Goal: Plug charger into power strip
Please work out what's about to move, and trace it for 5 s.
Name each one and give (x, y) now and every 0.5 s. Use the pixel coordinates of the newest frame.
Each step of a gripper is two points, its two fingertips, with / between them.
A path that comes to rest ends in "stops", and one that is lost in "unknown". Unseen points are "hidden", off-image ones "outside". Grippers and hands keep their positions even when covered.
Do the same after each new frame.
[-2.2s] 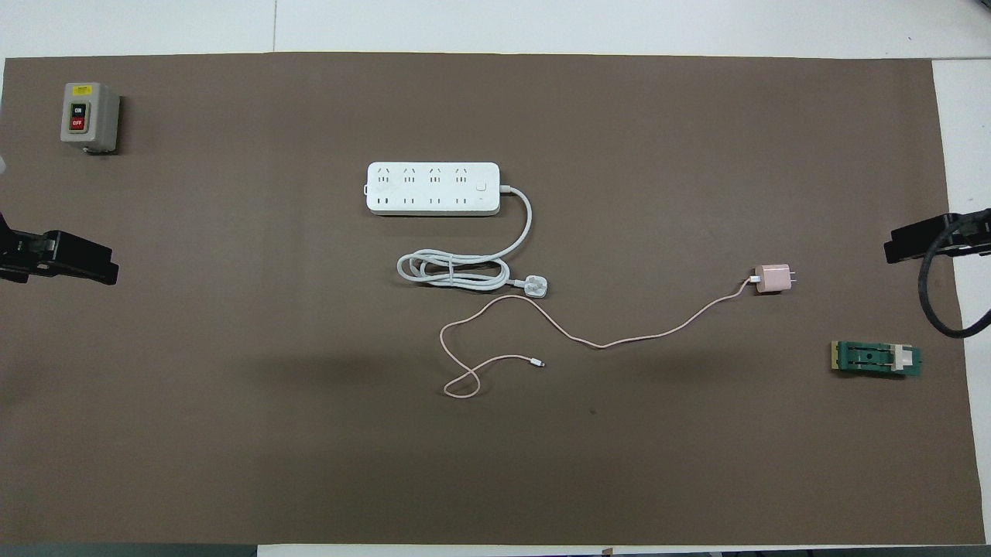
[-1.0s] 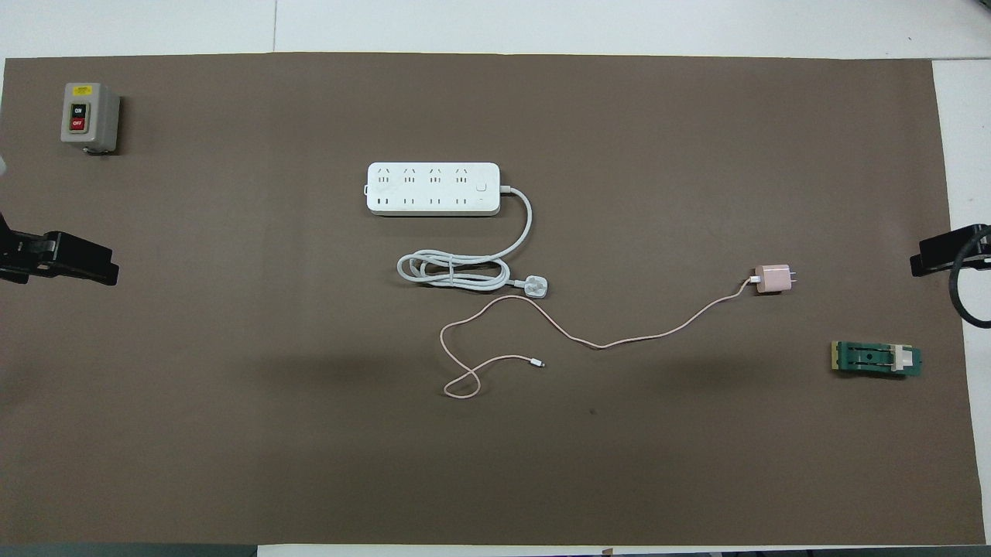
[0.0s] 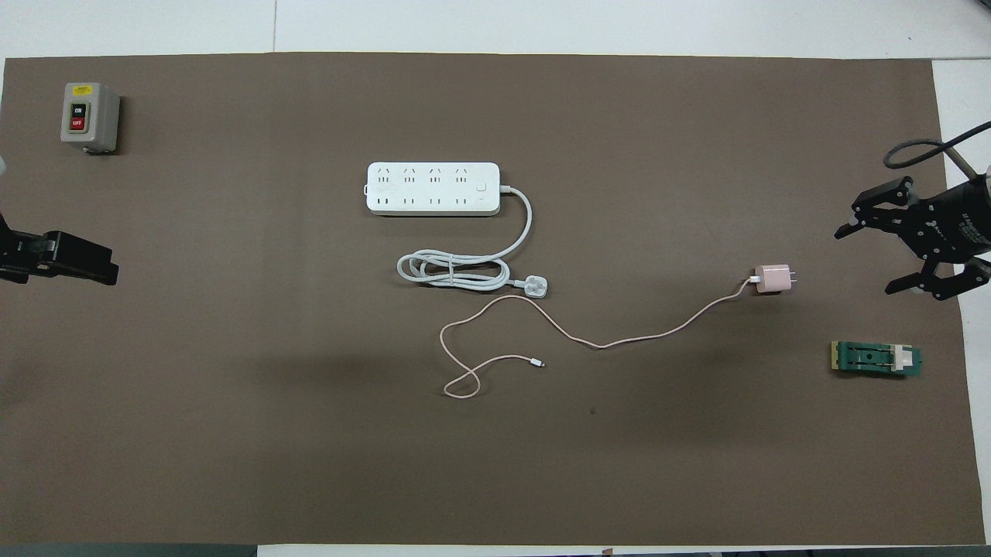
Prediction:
pink charger with cable: (773, 278) (773, 278) (773, 278) (773, 278) (773, 278) (772, 278) (771, 276) (764, 264) (696, 242) (612, 229) (538, 229)
robot's left gripper: (107, 275)/(23, 274) (107, 275)/(23, 274) (107, 275)/(23, 274) (107, 275)/(23, 274) (107, 274)/(23, 273) (124, 273)/(53, 280) (166, 254)/(126, 272) (259, 231)/(240, 253) (347, 193)/(348, 223) (410, 201)/(412, 221) (467, 230)/(466, 241)
robot's right gripper: (887, 284)/(840, 233) (834, 286)/(804, 230) (800, 286)/(780, 232) (787, 293)/(768, 241) (787, 297)/(769, 246) (782, 300)/(765, 255) (775, 287)/(766, 262) (771, 277)/(762, 252) (718, 245)/(709, 215) (617, 242)/(610, 210) (534, 248)/(530, 215)

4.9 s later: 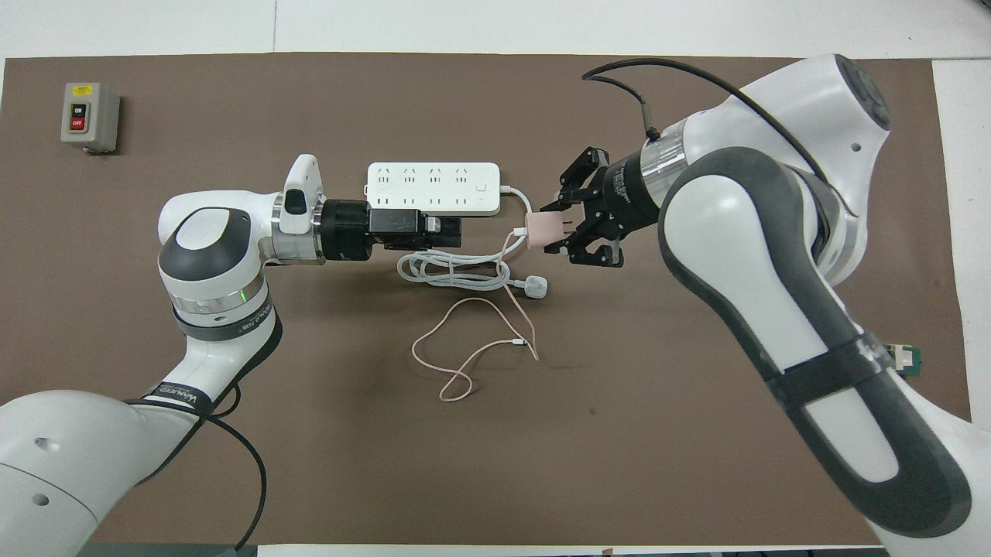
pink charger with cable: (545, 229) (505, 231) (500, 232) (501, 232) (501, 232) (501, 231) (489, 224) (434, 223) (357, 247) (329, 223) (339, 194)
robot's left gripper: (460, 226)/(460, 237) (478, 240)/(480, 252) (496, 240)/(499, 259) (499, 232)/(500, 249) (502, 234)/(503, 247) (504, 234)/(504, 242) (497, 222)/(496, 230) (436, 224)/(433, 228) (351, 267)/(343, 264) (327, 231)/(315, 217) (336, 207)/(328, 188)
robot's right gripper: (547, 247)/(543, 214) (511, 250)/(508, 216) (507, 251)/(504, 218) (507, 251)/(504, 218) (507, 251)/(504, 218) (508, 252)/(505, 219) (510, 252)/(506, 203) (535, 246)/(530, 176) (626, 216)/(622, 144) (678, 218)/(670, 140) (751, 227)/(732, 146)

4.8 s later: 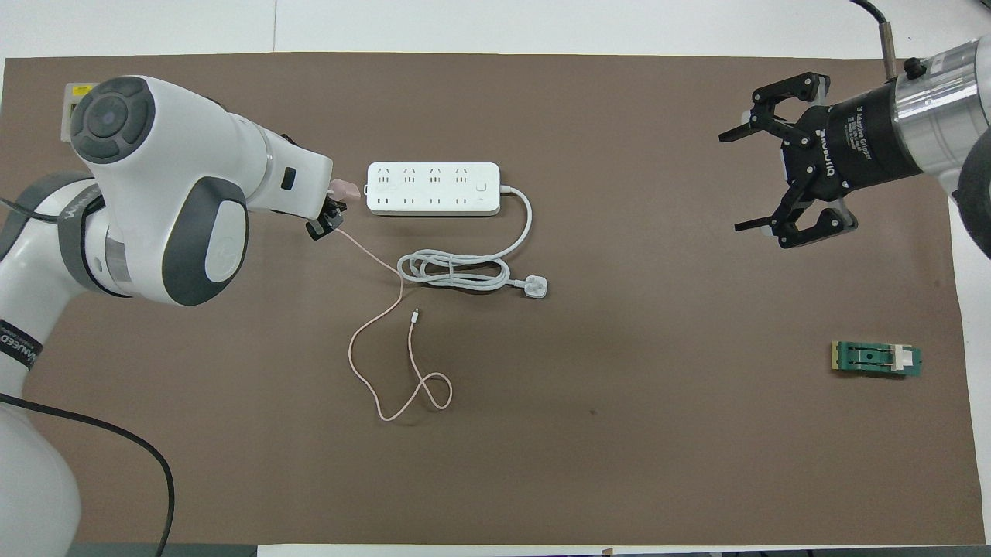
robot's left gripper: (339, 208)/(329, 189) (326, 193)/(319, 173) (358, 172)/(353, 152) (366, 194)/(363, 174) (367, 205)/(365, 186) (372, 209)/(370, 190) (373, 210)/(371, 191) (372, 209)/(370, 190) (371, 207)/(371, 188) (377, 207)/(378, 188) (383, 208)/(384, 190)
robot's right gripper: (738, 223)/(724, 142) (784, 237)/(748, 161) (873, 227)/(798, 191) (928, 227)/(844, 235) (945, 224)/(859, 236) (935, 226)/(850, 236) (937, 229)/(851, 235) stops

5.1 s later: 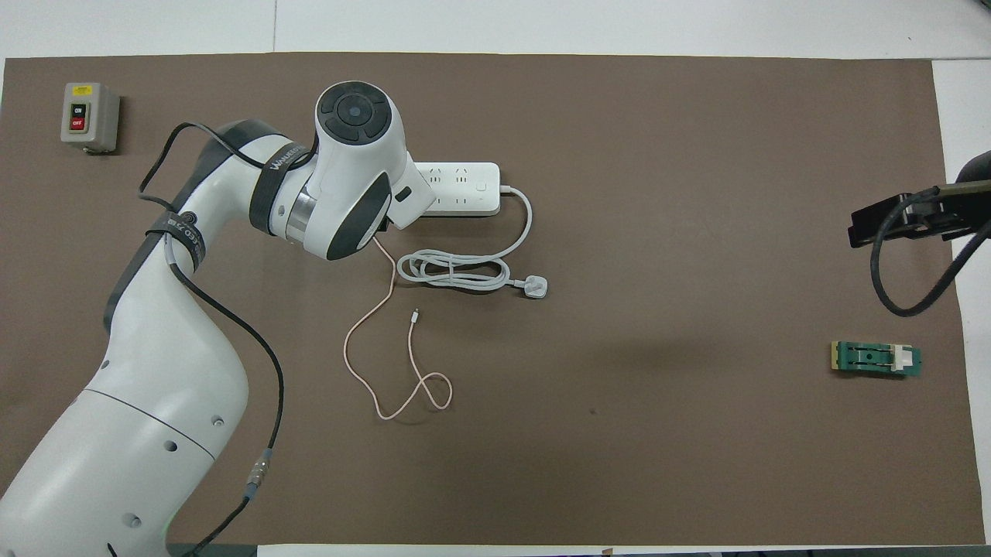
robot's left gripper: (383, 208)/(384, 190) (383, 208)/(384, 190) (383, 207)/(384, 190) (382, 207)/(384, 189) (382, 207)/(385, 189) (382, 207)/(385, 189) (382, 206)/(385, 188) (383, 207)/(391, 155) (379, 206)/(388, 153) (372, 200)/(379, 144) (305, 231)/(295, 163)

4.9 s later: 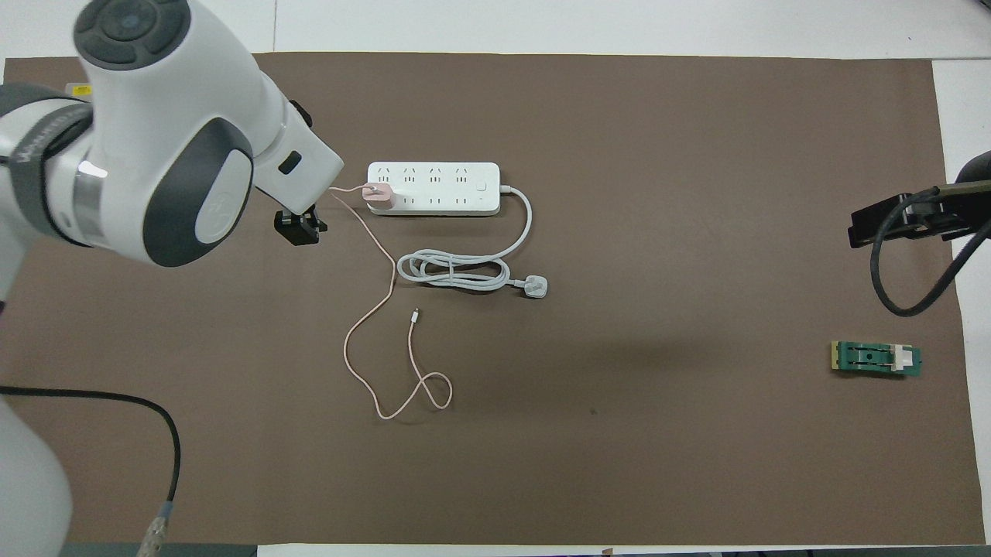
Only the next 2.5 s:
robot's left gripper: (319, 224)/(315, 158) (227, 253)/(174, 206) (155, 236)/(79, 215) (133, 235)/(54, 218) (104, 232)/(18, 231) (94, 262)/(6, 264)

